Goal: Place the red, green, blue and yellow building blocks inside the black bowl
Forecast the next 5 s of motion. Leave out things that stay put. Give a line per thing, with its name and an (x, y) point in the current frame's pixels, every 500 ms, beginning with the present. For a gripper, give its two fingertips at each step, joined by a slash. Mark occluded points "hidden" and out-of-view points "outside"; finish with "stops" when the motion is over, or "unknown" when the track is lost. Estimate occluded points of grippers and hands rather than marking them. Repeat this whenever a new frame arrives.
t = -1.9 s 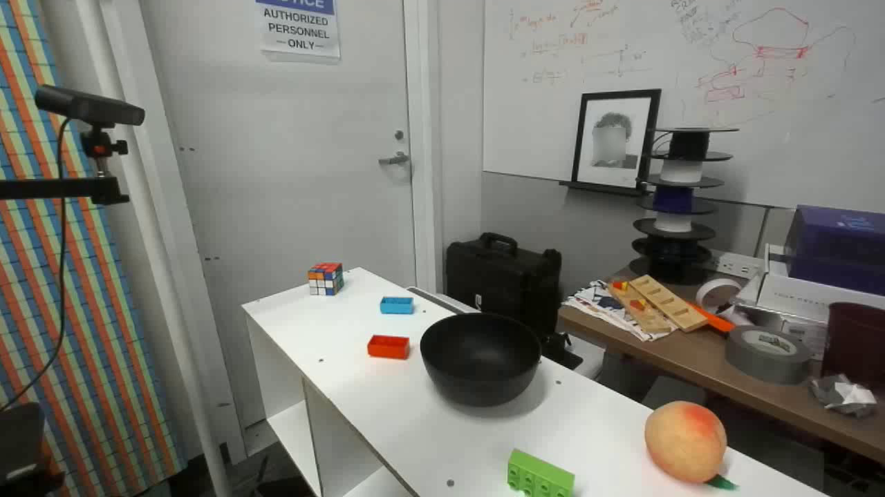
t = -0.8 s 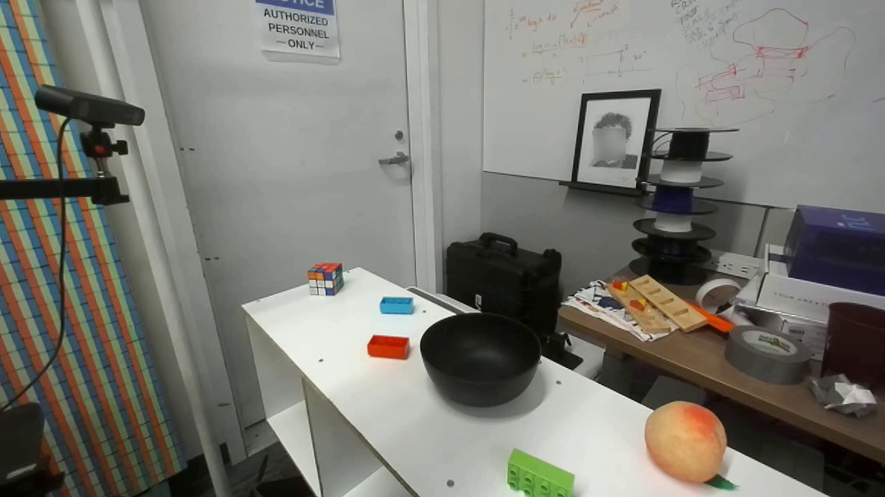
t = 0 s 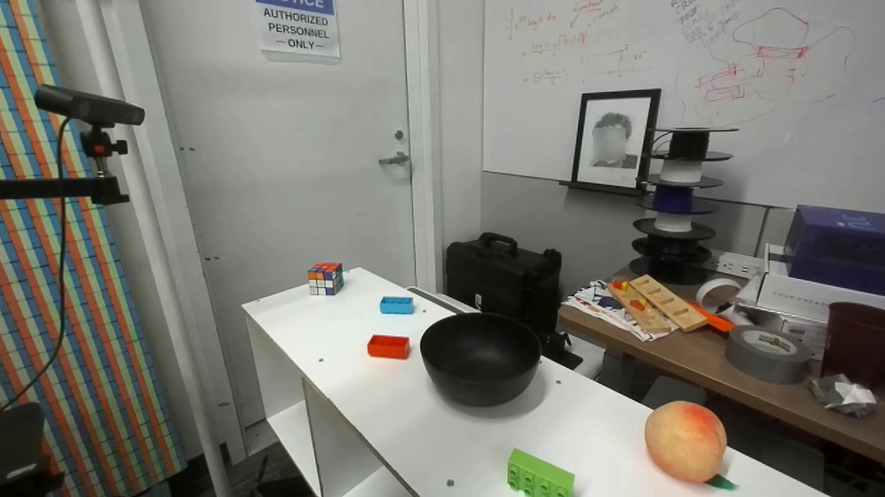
red building block: (389, 347) (389, 347) (389, 347) (389, 347) (389, 347) (389, 347) (389, 347) (389, 345) (389, 345) (383, 303) (416, 295)
gripper: outside outside/(1, 125) (205, 209)/(222, 189) (330, 273)/(333, 242) (383, 311)/(379, 281) (405, 356)/(401, 325) (405, 363)/(402, 334) (382, 357)/(382, 332) (385, 354)/(385, 344) (375, 324)/(376, 313) (411, 300)/(412, 289)

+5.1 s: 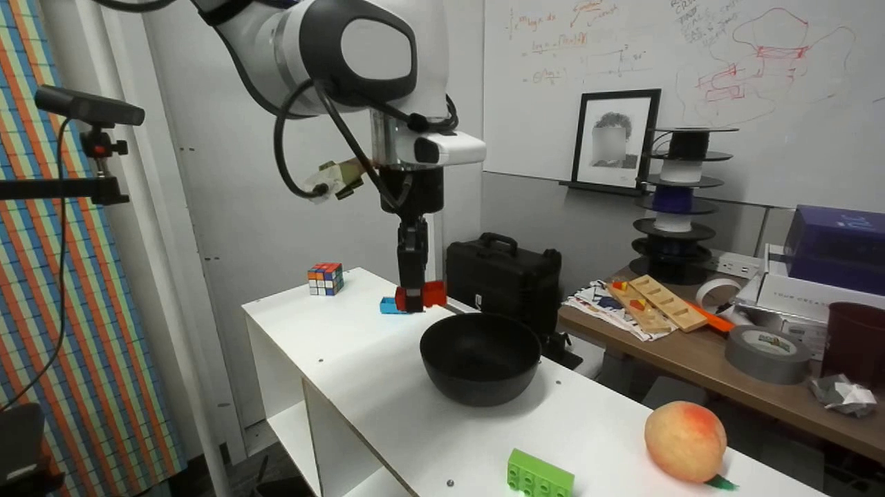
red building block: (422, 295) (455, 317) (481, 308) (483, 332) (484, 356) (486, 373) stops
gripper: (416, 311)/(417, 300) (450, 331)/(450, 317) (477, 324)/(477, 309) (495, 313)/(492, 282) (451, 323)/(456, 289) (454, 339)/(460, 304) (456, 329)/(466, 294) (496, 431)/(520, 358) (545, 470)/(565, 385) (539, 488)/(552, 412) outside/(553, 452)

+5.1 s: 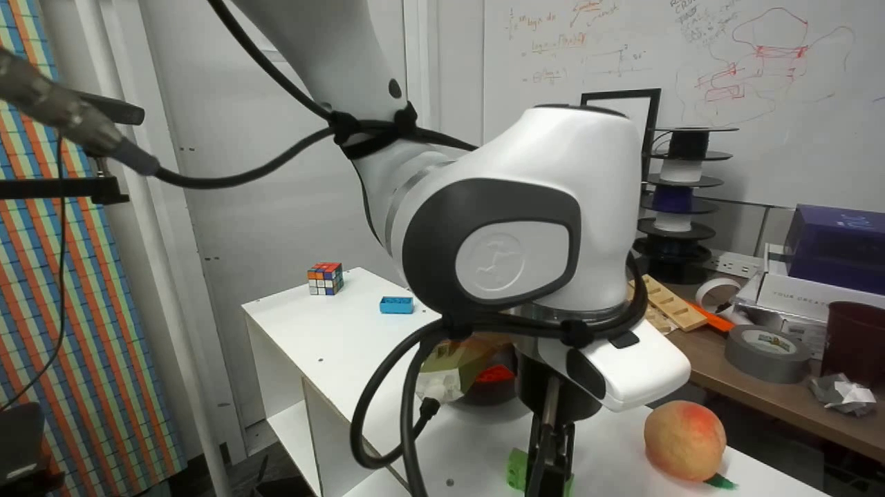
green building block: (541, 476) (541, 476) (507, 481) (497, 398) (492, 300) (483, 348) (471, 369) stops
gripper: outside/(552, 453) (525, 494)/(529, 449) (497, 496)/(500, 473) (478, 454)/(483, 429) (490, 304)/(491, 289) (476, 332)/(476, 318) (477, 318)/(473, 282) (409, 317)/(409, 270) (291, 261)/(294, 235) (298, 274)/(302, 244) (373, 284)/(369, 254)

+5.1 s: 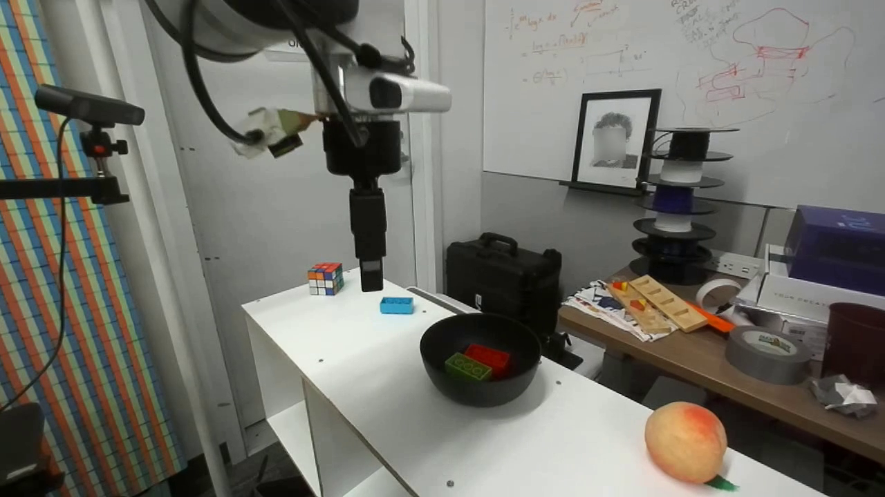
blue building block: (397, 305) (397, 305) (397, 305) (397, 305) (397, 305) (402, 294) (426, 258) (477, 289) (476, 378) stops
gripper: (374, 288)/(370, 259) (389, 281)/(381, 258) (410, 300)/(404, 275) (407, 308)/(403, 283) (400, 315)/(397, 295) (408, 301)/(407, 293) (431, 254)/(429, 245) (487, 298)/(487, 287) (489, 352)/(488, 325) (519, 284)/(515, 251) (609, 421)/(629, 339)

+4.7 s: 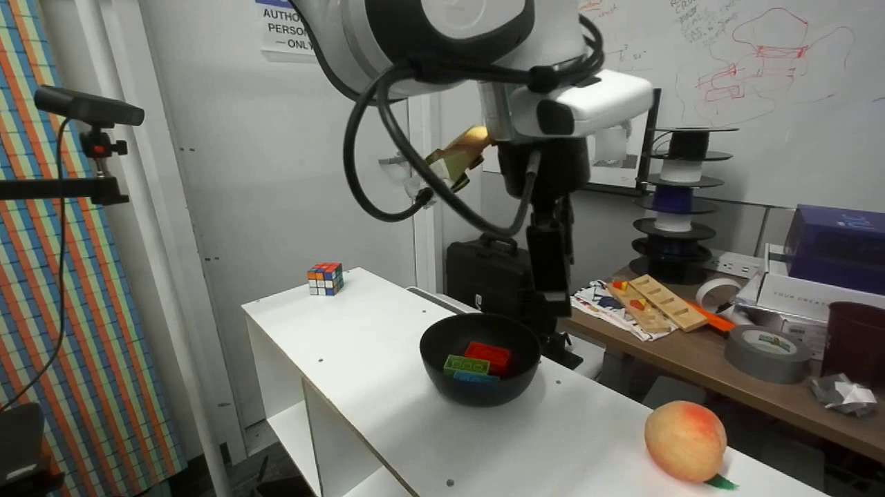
gripper: (560, 312)/(562, 266) (625, 458)/(646, 364) (604, 439)/(626, 353) (670, 470)/(727, 390) outside outside outside outside outside (652, 450)/(673, 433) (510, 332)/(524, 319)

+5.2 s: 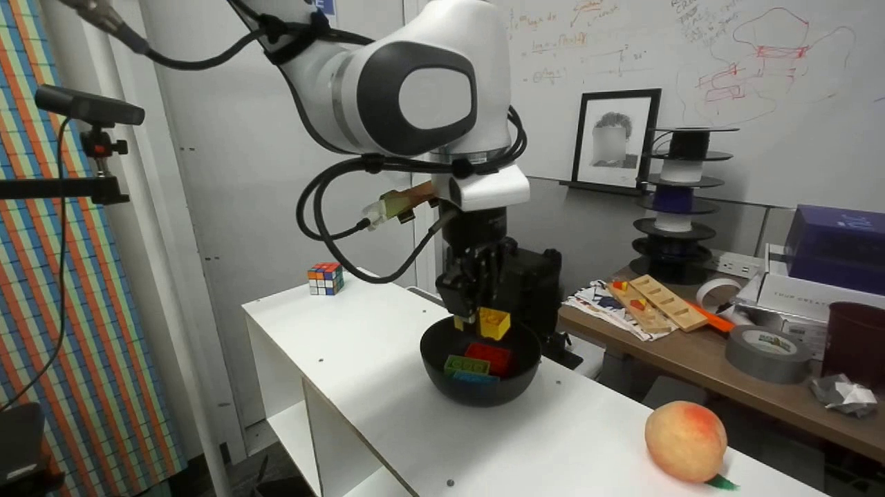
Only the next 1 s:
yellow building block: (483, 322) (468, 372) (467, 376)
gripper: (475, 334)/(487, 321) (468, 352)/(484, 315) (493, 329)/(496, 286)

